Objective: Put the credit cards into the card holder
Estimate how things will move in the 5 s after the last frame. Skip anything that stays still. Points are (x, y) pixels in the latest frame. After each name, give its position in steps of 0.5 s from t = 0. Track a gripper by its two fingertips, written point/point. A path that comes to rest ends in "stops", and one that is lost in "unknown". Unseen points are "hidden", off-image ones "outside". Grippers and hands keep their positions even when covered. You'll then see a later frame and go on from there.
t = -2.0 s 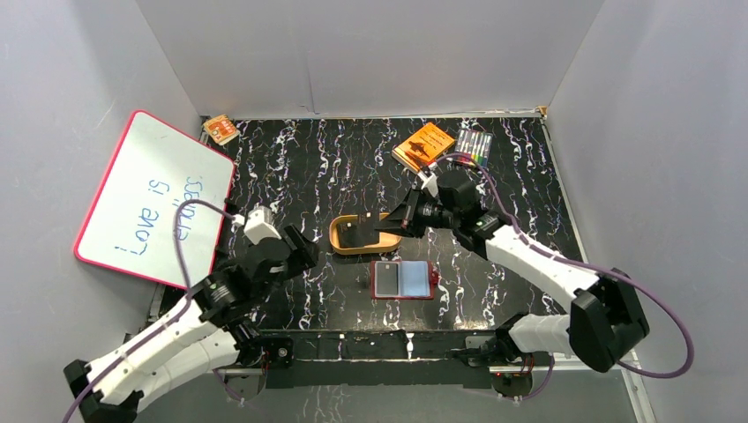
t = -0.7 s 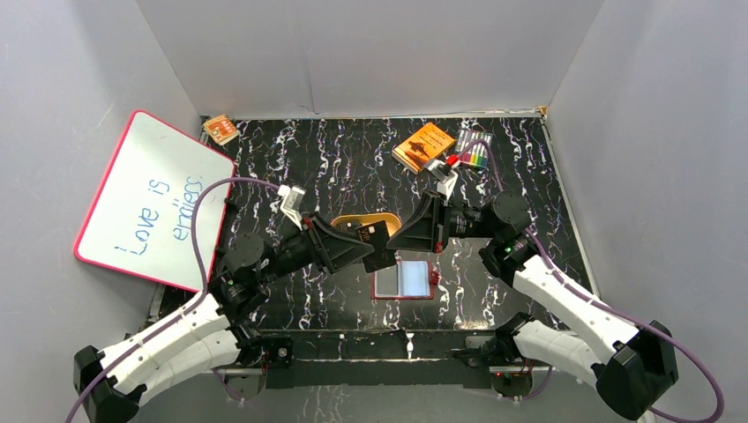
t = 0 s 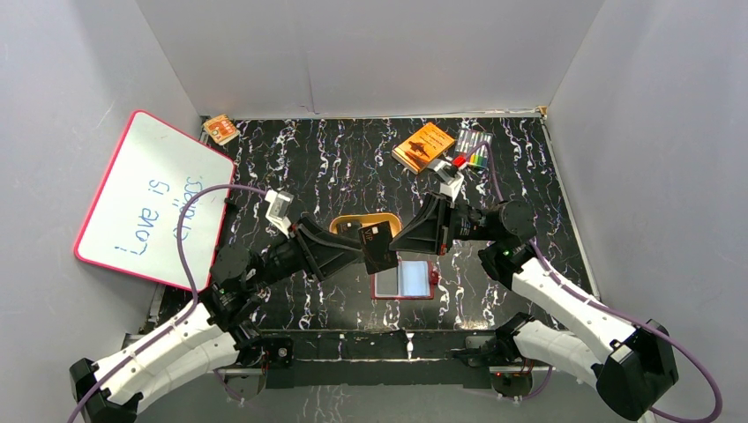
black credit card: (378, 248) (379, 247) (380, 243) (381, 242) (380, 245) (379, 247) (379, 247) (371, 233) (372, 219) (376, 216) (377, 215)
black credit card: (378, 248) (379, 247) (380, 243) (381, 242) (380, 245) (379, 247) (379, 247) (371, 233) (372, 219) (376, 216) (377, 215)
robot's left gripper: (363, 244)/(364, 251) (363, 245)/(364, 252) (370, 246)/(371, 253) (371, 247)/(373, 255) (352, 235)/(356, 246) (358, 233)/(360, 238) (360, 234)/(360, 235) (351, 215)/(352, 215) (335, 202)/(335, 201) (337, 198)/(338, 196) (352, 205)/(354, 201)
robot's right gripper: (388, 243)/(388, 243) (389, 242)/(389, 242) (389, 238)/(389, 238) (388, 236)/(388, 236) (387, 240)/(387, 240) (387, 240)/(387, 240) (386, 241)/(386, 241) (378, 224)/(378, 224) (381, 210)/(381, 210) stops

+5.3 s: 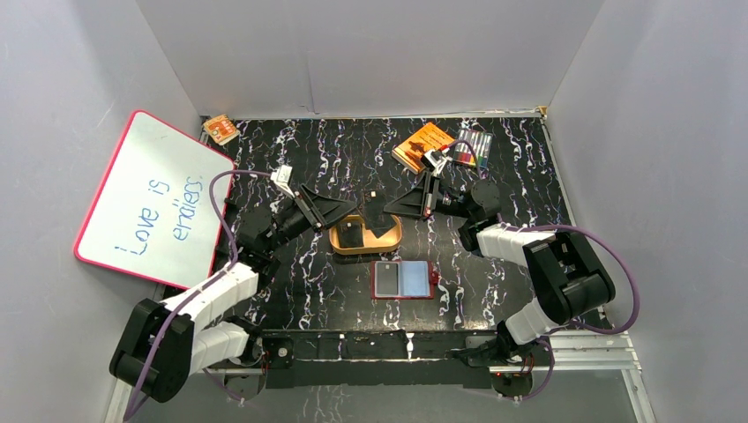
black credit card: (378, 214) (377, 213) (374, 213) (371, 215) (369, 218) (369, 221) (370, 225) (379, 230) (404, 237) (427, 287) (428, 294)
black credit card: (378, 214) (377, 213) (374, 213) (378, 236) (395, 309) (402, 337) (404, 340) stops
robot's left gripper: (354, 206)/(355, 203) (357, 209)/(358, 206) (361, 206)/(362, 204) (361, 205)/(361, 205) (358, 206)/(358, 205) (358, 211)/(358, 211) (359, 215)/(359, 215) (361, 215)/(360, 214) (369, 244)/(382, 243) (388, 269)/(408, 269) (394, 271)/(411, 270)
robot's right gripper: (384, 207)/(384, 207) (384, 206)/(384, 206) (379, 207)/(379, 207) (379, 206)/(378, 207) (379, 204)/(378, 206) (379, 212)/(379, 213) (379, 219)/(379, 221) (372, 226)/(372, 226) (414, 255)/(414, 255) (428, 290)/(428, 290) (426, 294)/(426, 294)

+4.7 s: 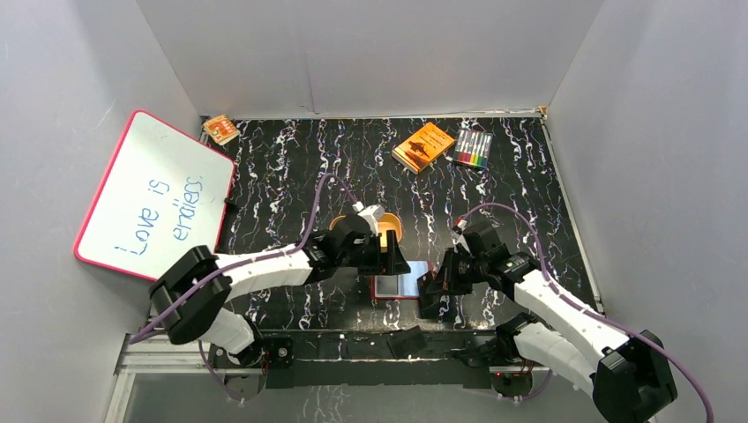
red card holder: (403, 279) (403, 279) (403, 279) (403, 279) (403, 279) (403, 279) (403, 279) (403, 279) (395, 279) (387, 278) (388, 279)
robot's left gripper: (388, 269)/(409, 269) (394, 271)/(411, 271) (399, 273)/(404, 274) (399, 273)/(401, 273) (399, 273)/(400, 273) (399, 273)/(400, 273) (399, 273)/(400, 273) (397, 273)/(401, 273) (382, 270)/(402, 270) (377, 270)/(399, 271) (388, 271)/(391, 271)

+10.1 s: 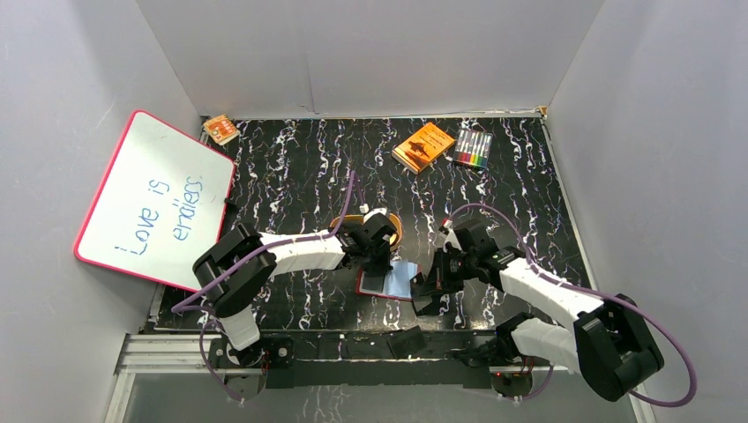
black credit card: (425, 293) (419, 289) (413, 286) (409, 287) (381, 285) (381, 283) (383, 281) (384, 279) (381, 278) (377, 277) (374, 276)
red card holder: (389, 279) (385, 280) (378, 280) (376, 280) (376, 280) (376, 280) stops
robot's left gripper: (388, 271)/(390, 271) (382, 270)/(400, 270) (375, 271)/(396, 271) (366, 262)/(389, 261) (333, 271)/(358, 268) (331, 270)/(353, 266) (319, 282)/(338, 277) (323, 282)/(340, 277) (331, 280)/(345, 276) stops
robot's right gripper: (420, 292)/(420, 292) (412, 286)/(412, 286) (409, 285)/(409, 285) (401, 286)/(401, 286) (380, 283)/(380, 283) (389, 272)/(389, 272) (386, 280)/(386, 280) (384, 279)/(384, 279) (382, 280)/(382, 280) (374, 279)/(374, 279) (370, 276)/(370, 276)

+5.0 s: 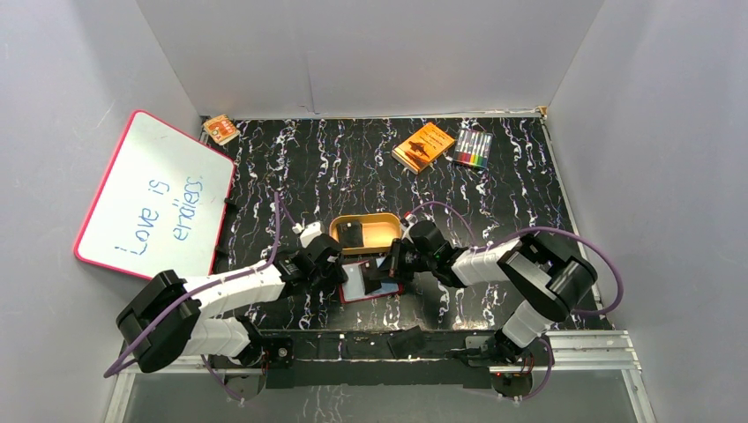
black credit card: (374, 276) (373, 276) (370, 278) (366, 278) (362, 281) (361, 282) stops
robot's left gripper: (336, 280)/(346, 277) (326, 286)/(336, 282) stops
robot's right gripper: (372, 277)/(372, 277) (368, 277)/(368, 277) (365, 279)/(365, 279) (360, 282)/(360, 282) (353, 280)/(364, 283) (349, 280)/(363, 283) (348, 283)/(364, 282) (352, 282)/(369, 282) (348, 287)/(365, 284) stops

